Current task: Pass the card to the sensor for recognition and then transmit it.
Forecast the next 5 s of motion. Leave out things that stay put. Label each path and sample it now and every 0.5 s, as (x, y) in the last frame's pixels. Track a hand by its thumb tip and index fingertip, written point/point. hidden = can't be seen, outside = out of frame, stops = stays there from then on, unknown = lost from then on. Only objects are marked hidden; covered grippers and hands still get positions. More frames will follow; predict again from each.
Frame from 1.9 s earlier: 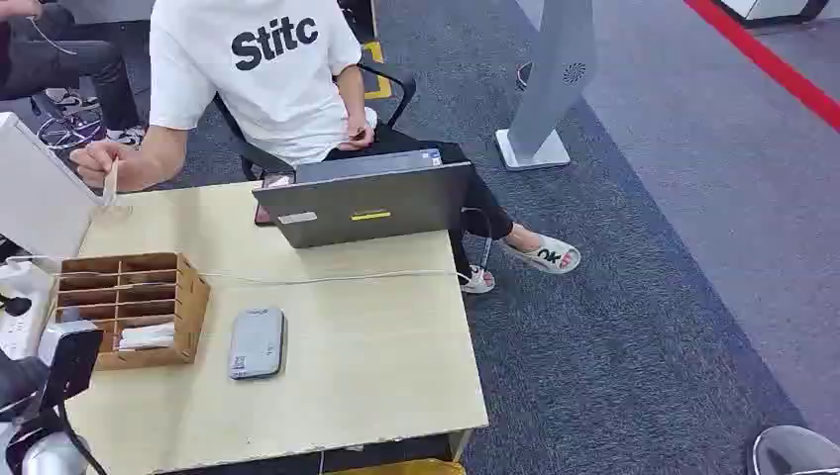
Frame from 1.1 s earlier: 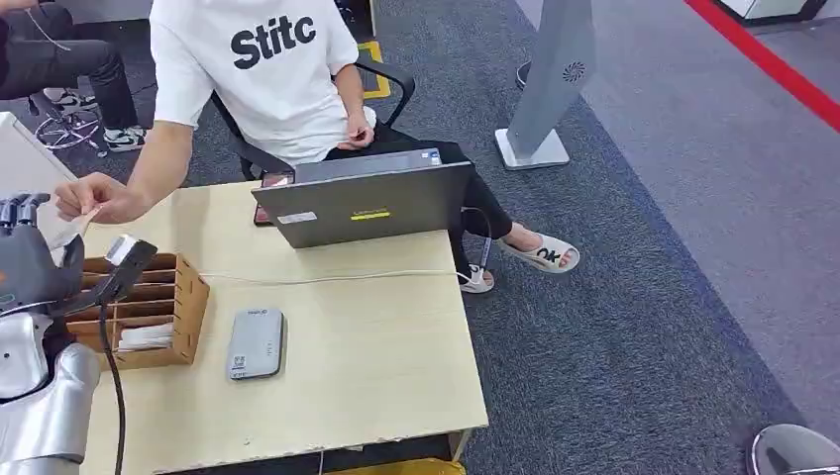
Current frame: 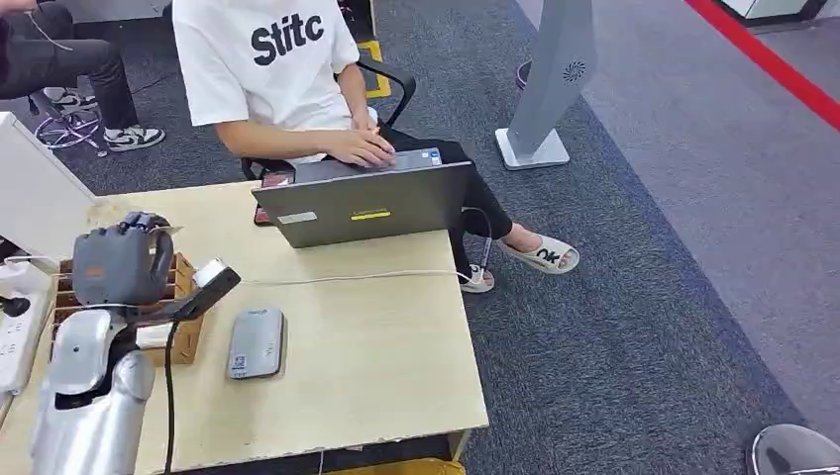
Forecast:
pale card: (157, 234) (209, 262) (223, 294) (256, 319) (264, 329) (213, 276) (162, 223) (202, 178) (264, 136) (335, 125) hidden
robot hand: (164, 235)/(161, 220) (214, 264)/(211, 248) (231, 297)/(228, 281) (270, 316)/(261, 298) (272, 325)/(268, 308) (219, 277)/(215, 260) (167, 228)/(162, 212) (158, 207)/(137, 163) (160, 194)/(120, 114) (216, 224)/(189, 131) (273, 307)/(270, 224)
human hand on the left: (383, 150)/(395, 157) (375, 152)/(385, 165) (378, 150)/(387, 160) (377, 150)/(386, 160) (378, 152)/(387, 164) (346, 138)/(355, 143) (314, 125)/(323, 122) (308, 115)/(312, 116) (309, 107)/(306, 114) (340, 115)/(341, 126) (358, 126)/(366, 136)

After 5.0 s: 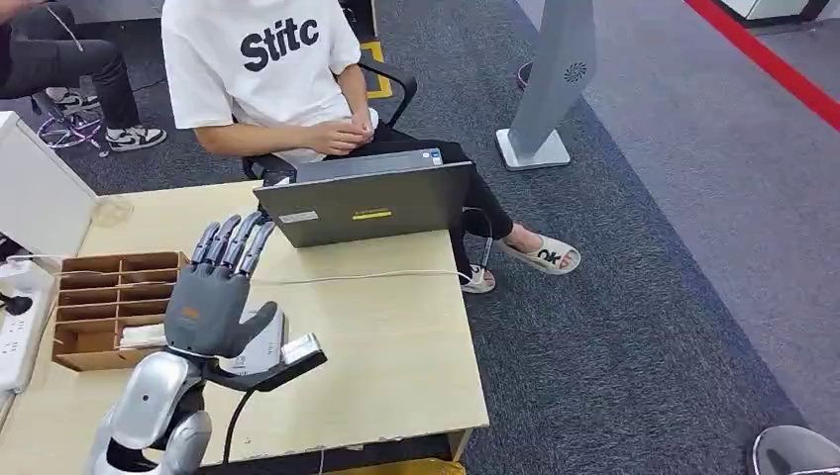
robot hand: (273, 307)/(270, 224) (215, 377)/(218, 294) (148, 379)/(139, 294) (142, 389)/(133, 306) (135, 399)/(127, 317) (127, 406)/(119, 324) (119, 396)/(105, 315) (118, 387)/(99, 308) (128, 382)/(108, 304) (131, 381)/(109, 307) (135, 371)/(118, 315)
human hand on the left: (358, 126)/(366, 136) (361, 131)/(369, 139) (361, 133)/(369, 142) (361, 133)/(369, 142) (362, 134)/(369, 142) (339, 147)/(343, 155) (222, 213)/(213, 224) (152, 252)/(135, 265) (152, 252)/(136, 265) (150, 252)/(133, 265) (146, 253)/(129, 266)
background person's hand: (37, 0)/(45, 1) (79, 50)/(84, 60) (76, 96)/(75, 109) stops

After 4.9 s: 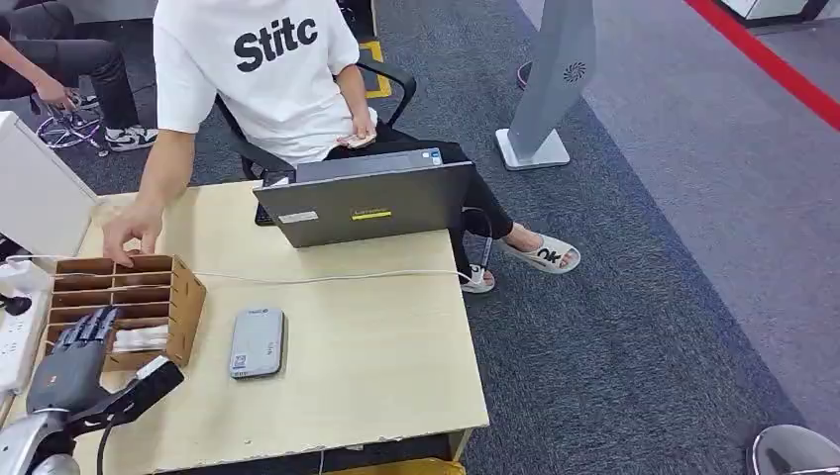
pale card: (360, 140) (358, 140) (358, 140) (359, 140) (360, 141) (359, 142) (357, 142) hidden hidden hidden (342, 144)
brown card: hidden (135, 345) (130, 340) (80, 284) (50, 251) hidden (121, 140) hidden hidden hidden (340, 144)
robot hand: (134, 377)/(114, 310) (138, 350)/(134, 335) (130, 342)/(122, 324) (77, 290)/(68, 272) (46, 258)/(35, 241) outside (13, 282)/(0, 269) outside outside outside outside
human hand on the left: (147, 252)/(130, 265) (144, 256)/(127, 268) (144, 256)/(127, 269) (118, 248)/(87, 253) (67, 230)/(38, 233) (13, 208)/(2, 219) (116, 133)/(101, 155) (253, 138)/(246, 155) (336, 142)/(333, 155) (306, 152)/(308, 164) (260, 166)/(269, 179)
human hand on the right: (361, 135)/(339, 142) (360, 135)/(337, 142) (360, 135)/(337, 142) (360, 135)/(338, 142) (361, 136)/(339, 142) (361, 136)/(338, 143) (358, 136)/(336, 143) (348, 137)/(333, 146) stops
background person's hand: (73, 96)/(72, 109) (72, 96)/(71, 109) (81, 50)/(89, 60) outside outside outside outside outside outside (41, 1)/(49, 3) (51, 4)/(57, 9)

